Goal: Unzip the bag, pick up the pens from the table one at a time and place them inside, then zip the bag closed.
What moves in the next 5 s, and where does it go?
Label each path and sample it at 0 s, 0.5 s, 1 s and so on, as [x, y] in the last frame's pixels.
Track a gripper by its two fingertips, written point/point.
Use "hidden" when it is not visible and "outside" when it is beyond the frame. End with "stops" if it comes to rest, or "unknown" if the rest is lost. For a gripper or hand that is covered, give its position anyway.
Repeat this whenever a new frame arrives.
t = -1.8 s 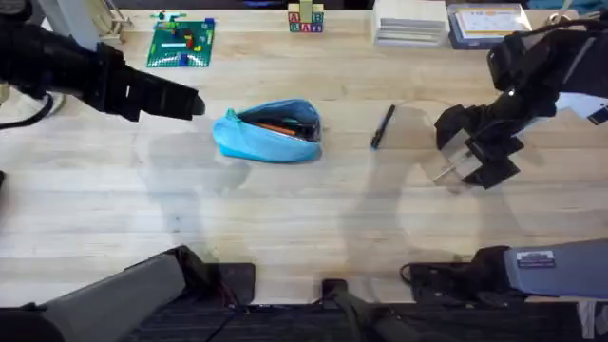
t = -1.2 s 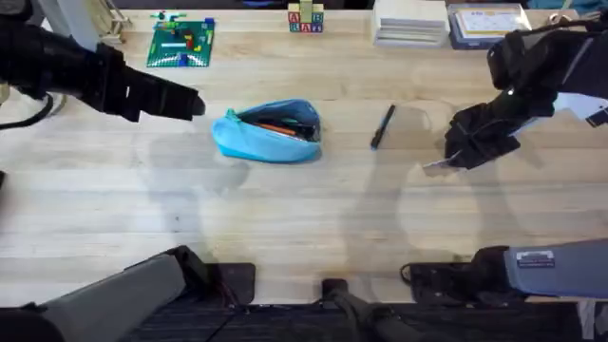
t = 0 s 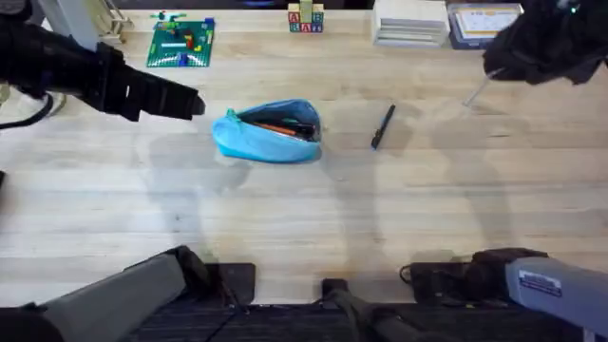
white pen with dark cap: [487, 81] [427, 75] [366, 68] [325, 80] [296, 98] [289, 117] [286, 125] [283, 130] [281, 134] stops
right gripper: [491, 78]/[486, 72] [423, 82]/[423, 75] [355, 85]/[360, 77] [321, 94]/[325, 86] [298, 109]/[300, 100] [291, 125]/[293, 117] [287, 130]/[289, 123] [285, 135]/[288, 127] [285, 152]/[295, 112] [292, 134]/[304, 92] [298, 89]/[319, 57]

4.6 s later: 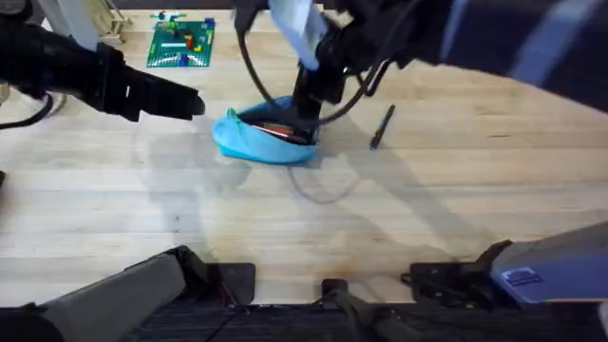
black pen: [383, 127] [383, 127] [383, 127] [383, 127] [383, 127] [382, 126] [381, 125] [382, 120] [388, 105] [383, 71] [347, 62]
right gripper: [294, 128]/[306, 87] [304, 89]/[324, 55] [346, 90]/[347, 54] [418, 104]/[367, 83] [402, 134]/[357, 117] [396, 130]/[366, 118] [390, 126]/[375, 118] [388, 119]/[381, 114] [393, 102]/[386, 98] [382, 69]/[378, 63] [341, 63]/[339, 55]

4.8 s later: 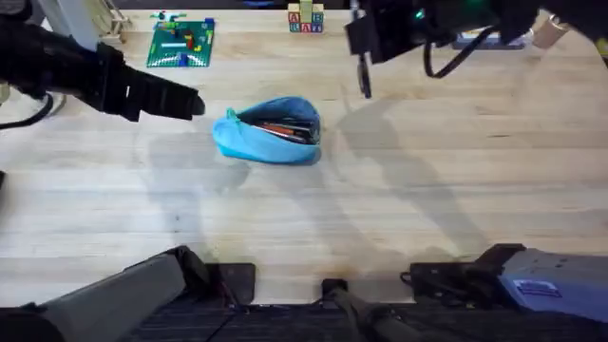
black pen: [361, 55] [326, 73] [291, 90] [275, 103] [272, 108] [271, 116] [269, 124] stops
right gripper: [353, 53]/[351, 46] [322, 77]/[321, 68] [290, 100]/[291, 91] [275, 113]/[277, 104] [273, 116]/[275, 108] [272, 124]/[275, 116] [273, 134]/[277, 123] [274, 148]/[282, 117] [273, 151]/[285, 104] [268, 130]/[284, 92] [264, 118]/[283, 86]

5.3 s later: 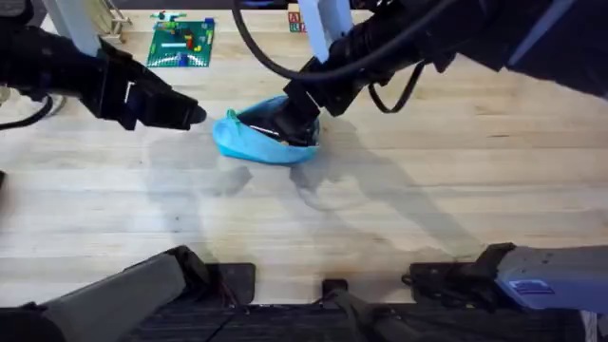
left gripper: [205, 118]/[204, 111] [194, 113]/[163, 73] [199, 108]/[183, 75] [199, 119]/[188, 83] [200, 131]/[193, 88] [212, 135]/[207, 97] [226, 138]/[224, 101] [227, 136]/[224, 100] [225, 122]/[221, 113] stops
right gripper: [270, 121]/[286, 89] [270, 121]/[286, 89] [270, 121]/[286, 89] [270, 121]/[286, 89] [269, 120]/[286, 89] [268, 118]/[284, 88] [266, 118]/[283, 86] [266, 118]/[283, 86] [266, 118]/[283, 86] [253, 115]/[272, 82] [215, 117]/[240, 82]

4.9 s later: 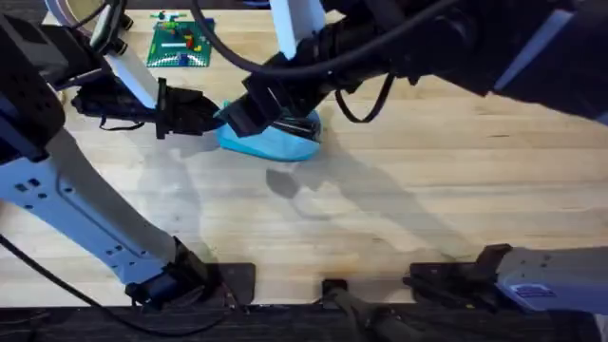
right gripper: [218, 118]/[243, 83] [202, 112]/[226, 78] [207, 123]/[220, 95] [211, 126]/[221, 99] [215, 121]/[223, 101] [219, 114]/[223, 105] stops

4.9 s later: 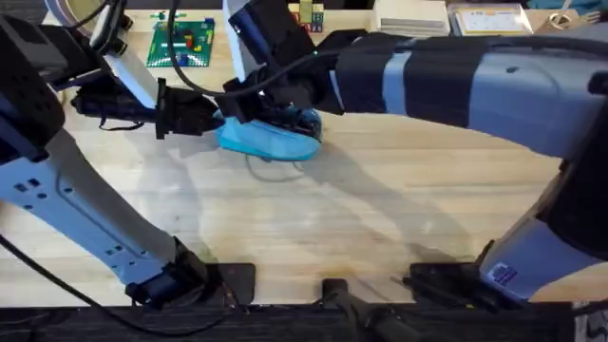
right gripper: [223, 111]/[226, 105] [219, 112]/[222, 106] [242, 110]/[244, 104] [279, 114]/[279, 108] [318, 118]/[315, 113] [356, 116]/[351, 110] [388, 115]/[381, 110] [386, 104]/[380, 89] [403, 102]/[393, 79] [400, 114]/[404, 71] [377, 123]/[394, 68]

